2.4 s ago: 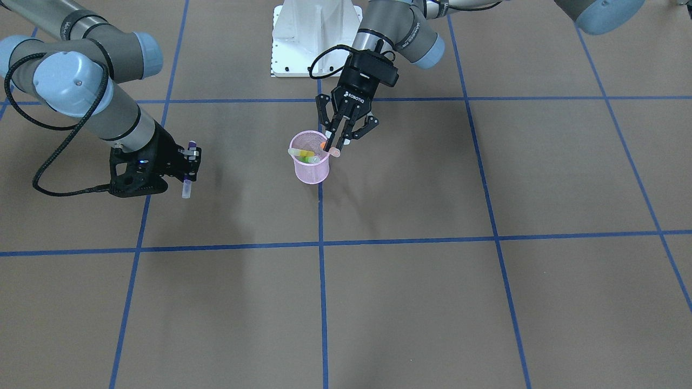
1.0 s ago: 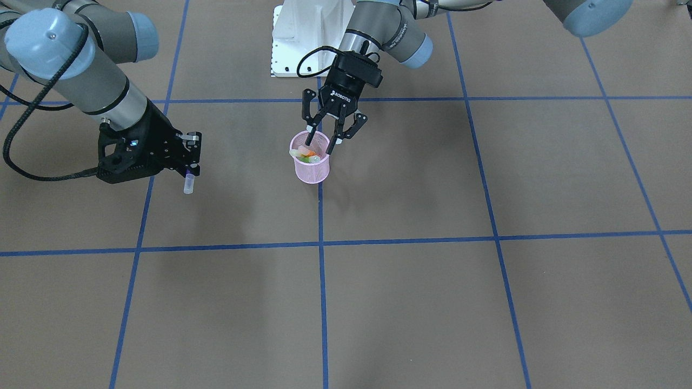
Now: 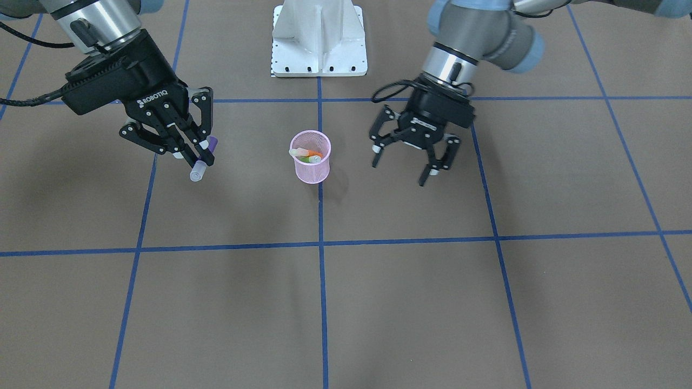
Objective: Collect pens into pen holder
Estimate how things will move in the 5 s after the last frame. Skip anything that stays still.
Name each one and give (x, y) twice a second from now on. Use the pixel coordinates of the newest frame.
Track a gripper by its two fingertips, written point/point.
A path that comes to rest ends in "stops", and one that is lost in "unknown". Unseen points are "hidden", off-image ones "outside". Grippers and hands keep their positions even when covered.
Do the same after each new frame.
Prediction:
purple pen: (203, 159) (242, 153) (281, 146) (297, 146) (306, 147) (315, 149) (317, 154) (316, 162) stops
robot's left gripper: (429, 187)/(386, 170) (513, 190)/(466, 178) (523, 191)/(476, 181) (532, 199)/(485, 190) (541, 206)/(493, 198) (541, 207)/(494, 198) (541, 208)/(494, 199) (544, 208)/(496, 199) (572, 209)/(522, 200) (671, 196)/(615, 185) outside
robot's right gripper: (213, 164)/(203, 168) (248, 163)/(239, 167) (293, 157)/(285, 160) (317, 156)/(309, 160) (326, 147)/(319, 150) (324, 151)/(317, 155) (326, 151)/(319, 155) (342, 128)/(309, 146) (310, 121)/(268, 140) (162, 140)/(112, 152) outside

